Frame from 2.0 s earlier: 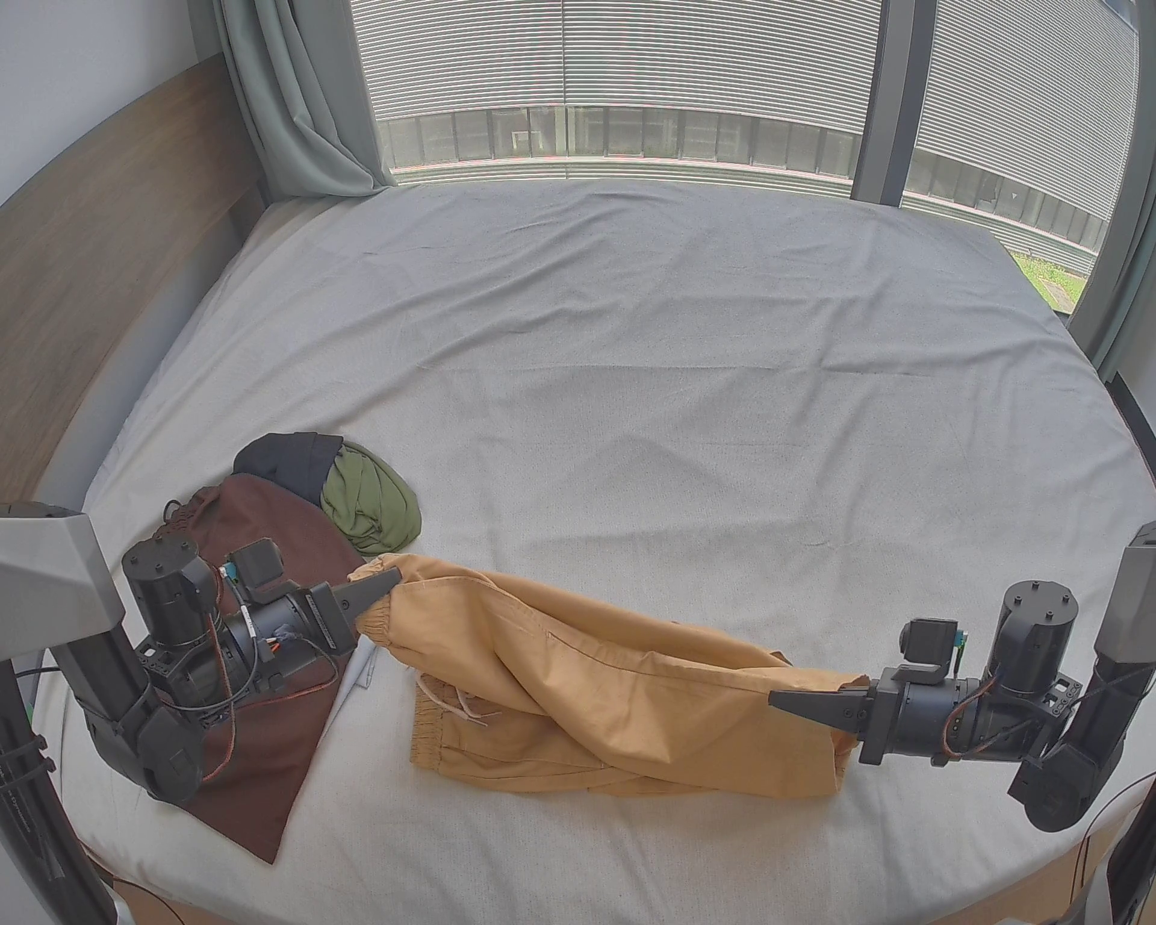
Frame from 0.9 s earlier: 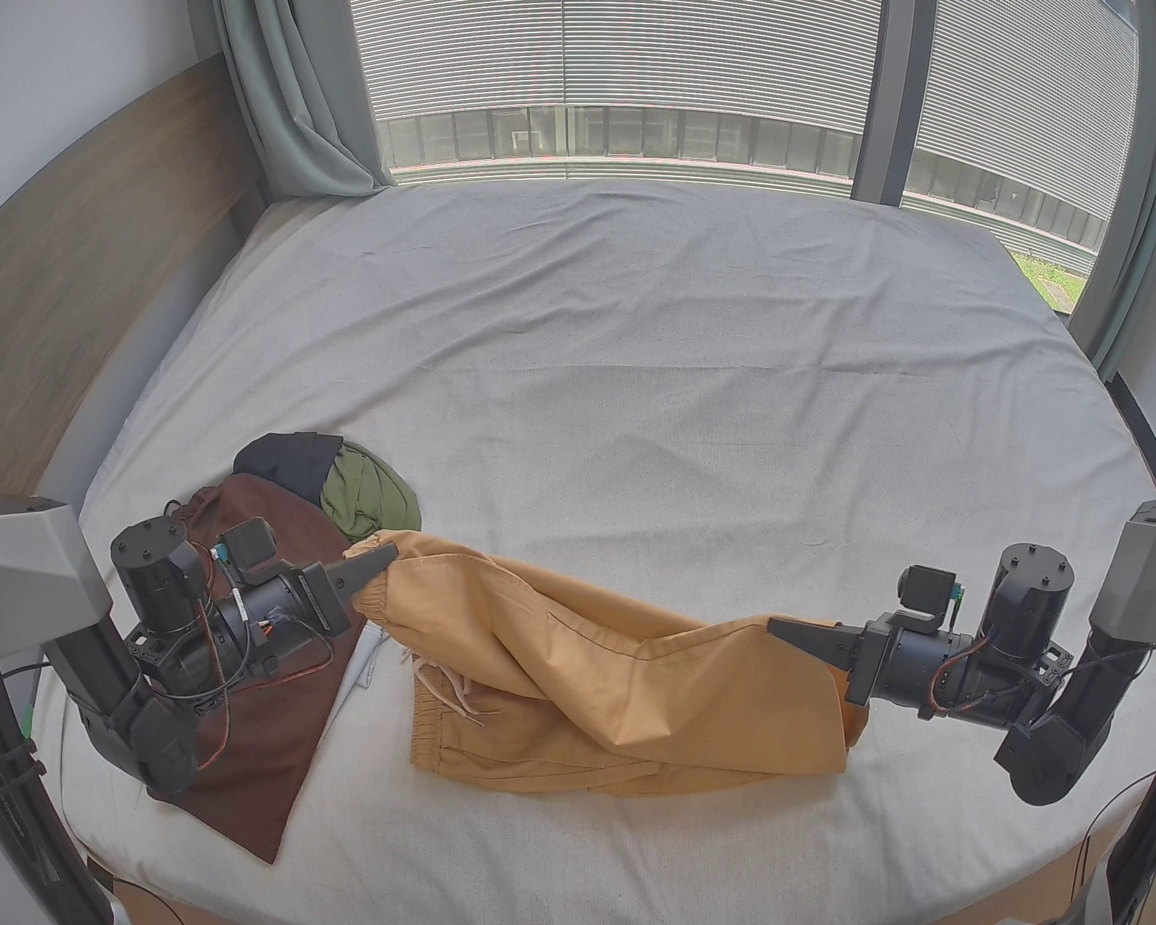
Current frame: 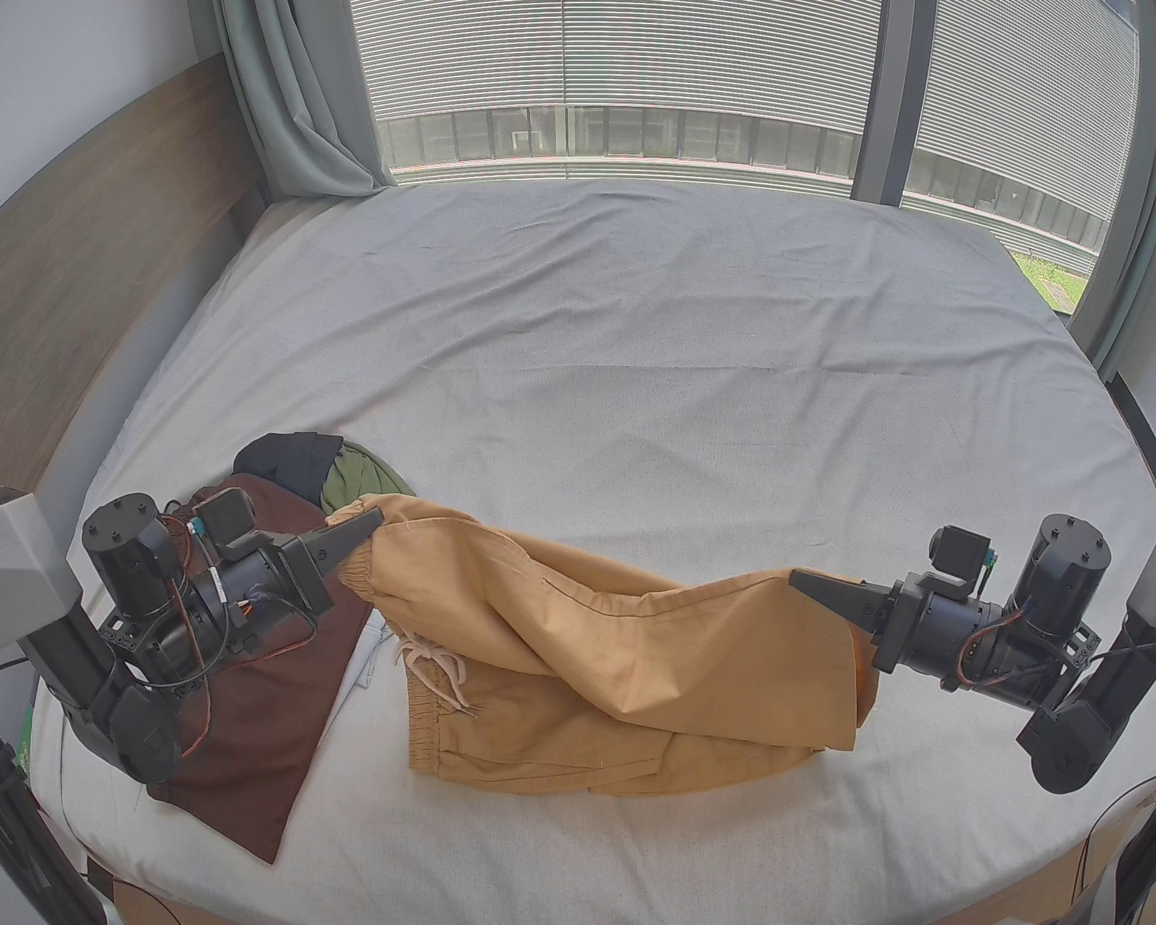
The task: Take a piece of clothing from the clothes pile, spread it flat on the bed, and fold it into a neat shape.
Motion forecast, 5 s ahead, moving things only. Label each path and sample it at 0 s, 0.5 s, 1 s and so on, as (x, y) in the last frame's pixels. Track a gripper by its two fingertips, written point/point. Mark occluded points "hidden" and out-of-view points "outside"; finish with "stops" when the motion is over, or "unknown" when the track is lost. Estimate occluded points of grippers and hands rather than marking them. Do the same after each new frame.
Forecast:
tan drawstring shorts: (601, 661) (603, 656) (602, 645) (604, 630) (611, 615) (615, 607) (618, 599) (620, 592) stops
robot's left gripper: (376, 517)/(379, 517) (368, 515)/(371, 515) (355, 502)/(357, 503) (343, 491)/(346, 491) (346, 486)/(348, 485) (347, 484)/(350, 484) (346, 478)/(349, 478) (343, 471)/(346, 471) (338, 467)/(341, 467) (336, 467)/(338, 467) (331, 476)/(334, 475)
robot's right gripper: (793, 574)/(795, 573) (800, 555)/(801, 555) (808, 532)/(810, 532) (833, 497)/(834, 497) (861, 461)/(862, 461) (875, 445)/(876, 446) (892, 431)/(893, 432) (898, 426)/(899, 427) (906, 422)/(907, 422) (905, 423)/(906, 423) (895, 420)/(896, 421)

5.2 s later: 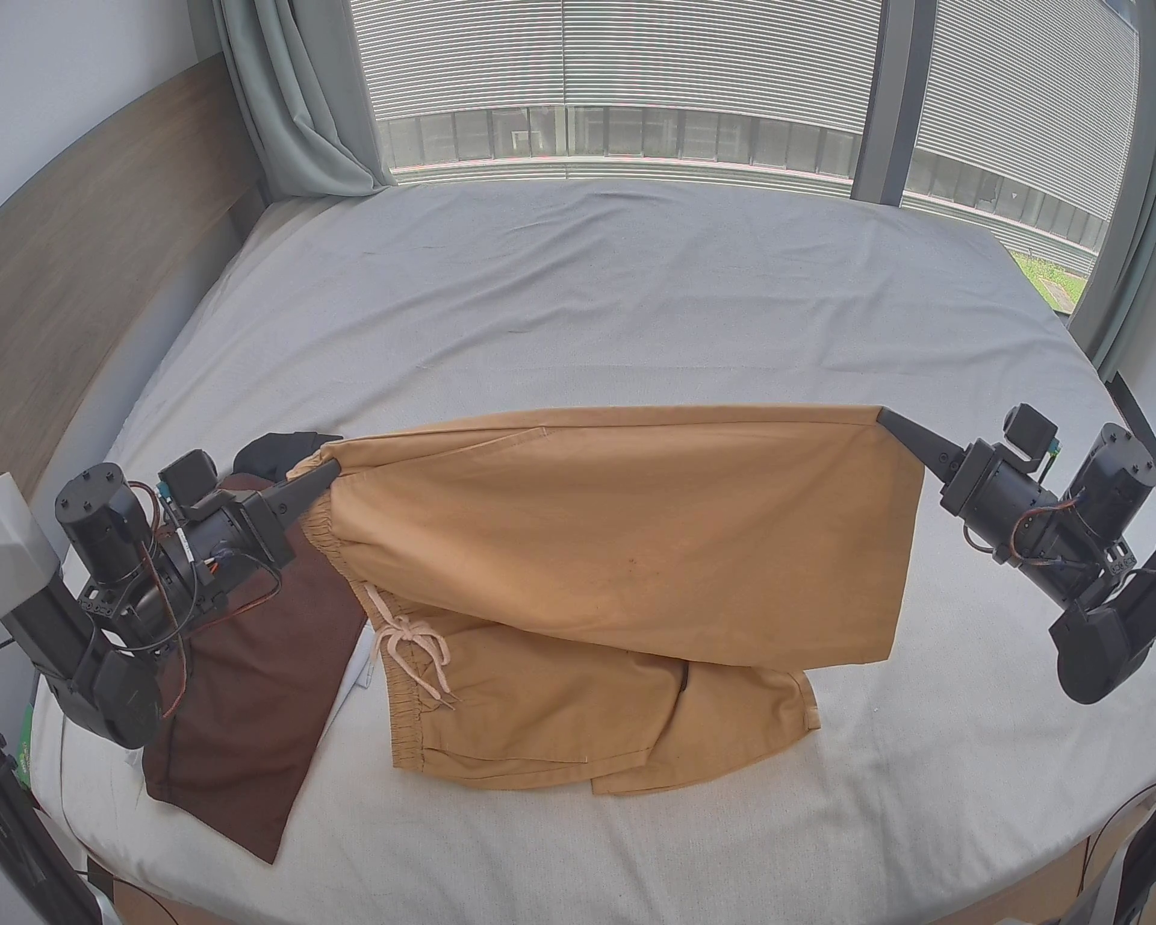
tan drawstring shorts: (610, 585) (610, 573) (612, 567) (613, 561) (611, 561) (610, 563) (607, 562) (603, 574) (598, 590) stops
robot's left gripper: (330, 468)/(333, 468) (340, 468)/(343, 468) (351, 465)/(354, 464) (358, 454)/(361, 454) (372, 441)/(374, 440) (383, 443)/(385, 441) (390, 445)/(392, 444) (393, 445)/(396, 444) (380, 450)/(412, 428) (378, 463)/(414, 433) (370, 470)/(407, 439)
robot's right gripper: (886, 411)/(887, 411) (867, 379)/(868, 380) (850, 369)/(852, 370) (838, 356)/(839, 356) (819, 353)/(821, 354) (800, 357)/(802, 358) (784, 353)/(785, 354) (778, 357)/(779, 358) (769, 349)/(783, 356) (759, 370)/(792, 388) (767, 393)/(802, 405)

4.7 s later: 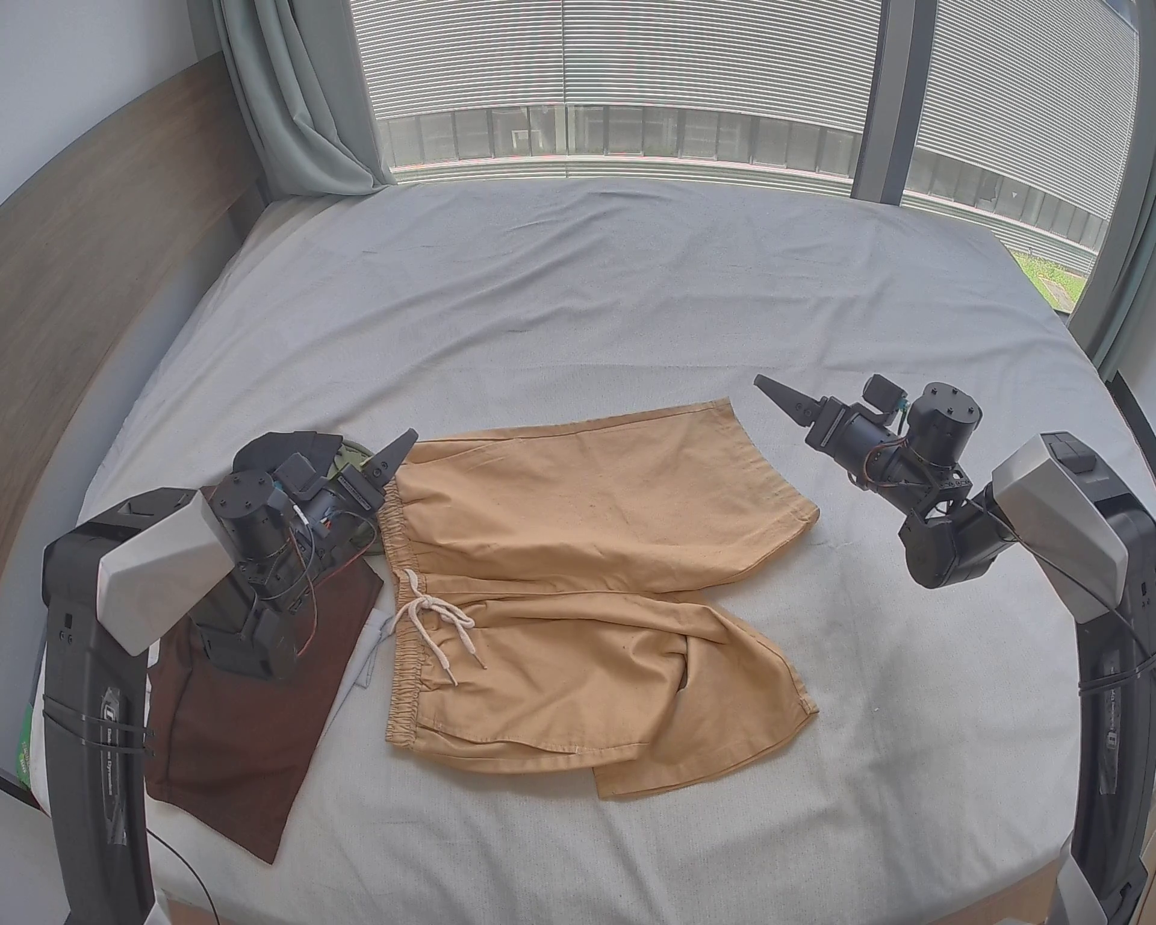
robot's left gripper: (376, 467)/(413, 438) (367, 467)/(403, 435) (348, 462)/(383, 429) (318, 437)/(350, 405) (313, 473)/(349, 464) (328, 547)/(375, 563) (340, 588)/(386, 607) (348, 633)/(396, 661) (350, 642)/(398, 670) stops
robot's right gripper: (760, 378)/(794, 394) (773, 396)/(808, 408) (793, 409)/(827, 419) (794, 424)/(827, 432) (799, 485)/(831, 487) (790, 521)/(829, 512) (782, 550)/(823, 541) (786, 610)/(828, 601) (785, 693)/(830, 681) (787, 716)/(833, 709) (778, 718)/(823, 718)

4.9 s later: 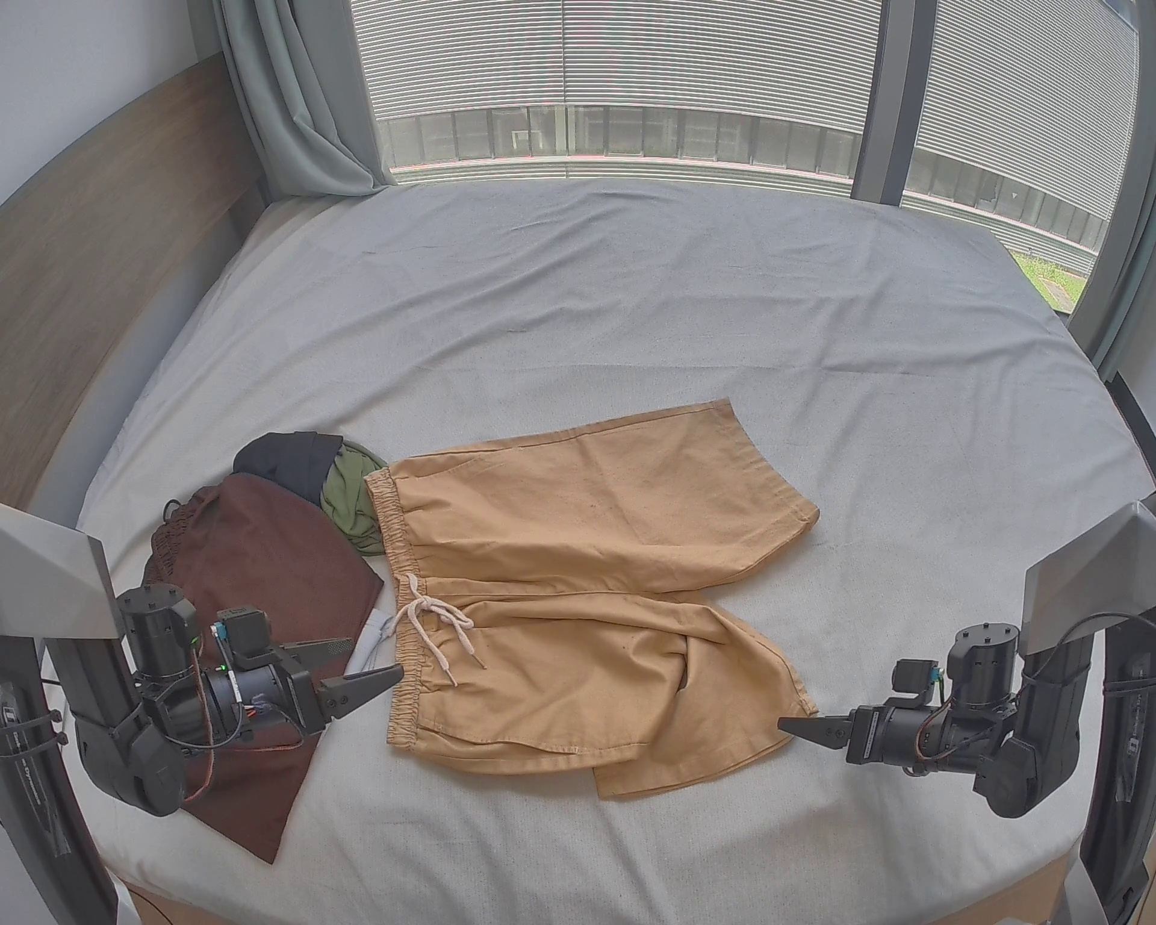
robot's right gripper: (782, 719)/(827, 717) (766, 716)/(810, 716) (772, 703)/(805, 706) (807, 688)/(810, 688) (833, 620)/(836, 621) (829, 576)/(831, 576) (819, 549)/(821, 550) (816, 550)/(820, 550) (799, 564)/(845, 569) (806, 631)/(848, 632) (799, 677)/(843, 671)

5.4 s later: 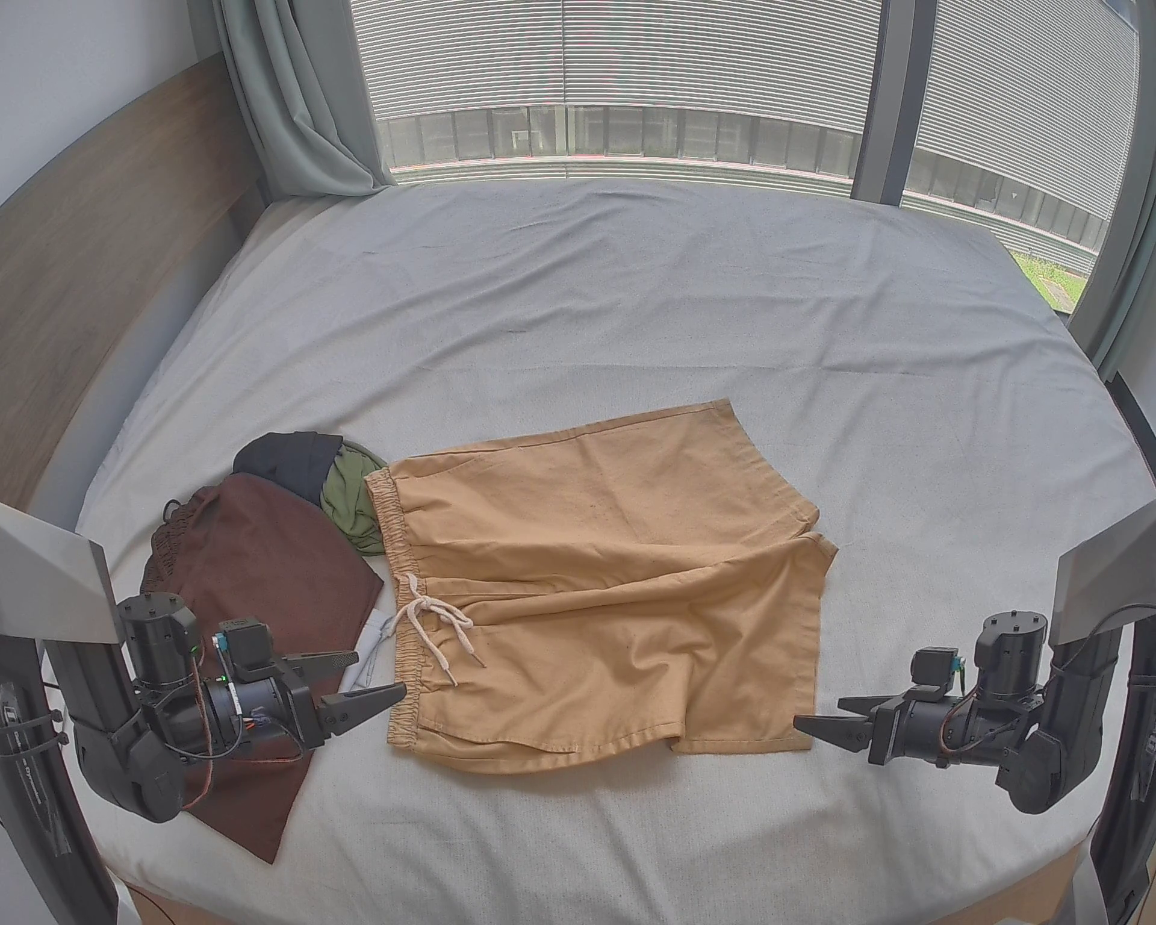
robot's left gripper: (357, 658)/(402, 690) (358, 659)/(403, 694) (358, 661)/(403, 696) (358, 661)/(403, 696) (358, 660)/(403, 695) (360, 667)/(404, 700) (367, 707)/(410, 734) (383, 727)/(426, 751) (393, 732)/(438, 742) (413, 734)/(424, 736) (416, 737)/(419, 738)
robot's right gripper: (797, 717)/(840, 700) (785, 736)/(830, 719) (776, 743)/(821, 729) (762, 738)/(805, 731) (778, 727)/(789, 726) (784, 727)/(786, 727) (785, 726)/(787, 726) (786, 725)/(788, 725) (787, 723)/(790, 722) (791, 724)/(793, 724) (817, 727)/(819, 727)

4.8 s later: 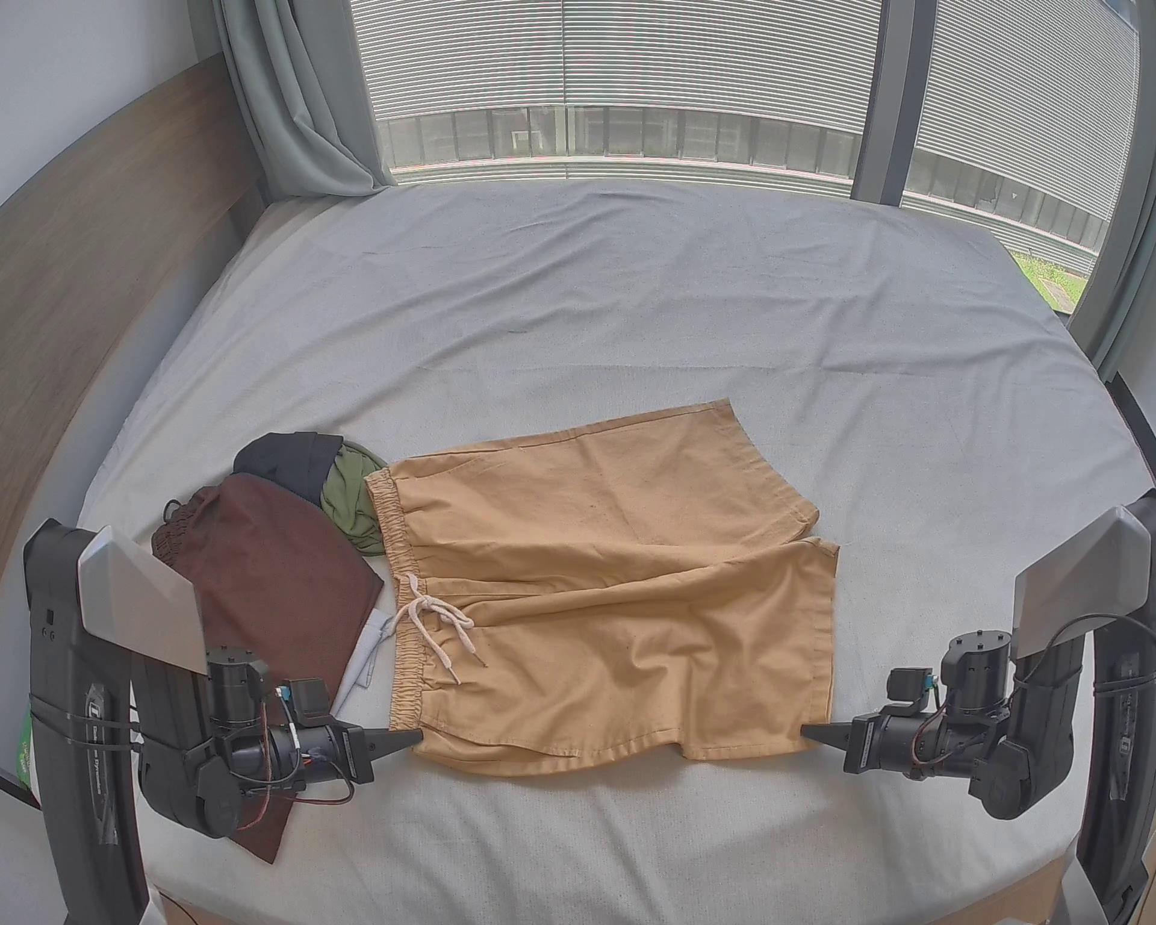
tan drawstring shorts: (607, 596) (609, 602) (608, 612) (608, 622) (607, 632) (605, 634) (603, 636) (603, 631) (602, 625) (601, 621) (601, 616)
robot's left gripper: (417, 736)/(421, 737) (408, 736)/(411, 737) (396, 748)/(400, 749) (385, 768)/(388, 770) (386, 793)/(389, 795) (386, 806)/(390, 808) (388, 788)/(391, 790) (392, 755)/(395, 757) (393, 733)/(396, 735) (392, 718)/(395, 720) (390, 708)/(393, 710)
robot's right gripper: (804, 727)/(806, 726) (825, 734)/(828, 733) (832, 748)/(834, 747) (832, 759)/(835, 758) (835, 770)/(838, 769) (836, 776)/(838, 774) (836, 751)/(838, 750) (836, 722)/(839, 721) (841, 701)/(843, 699) (847, 683)/(849, 682) (850, 667)/(852, 666)

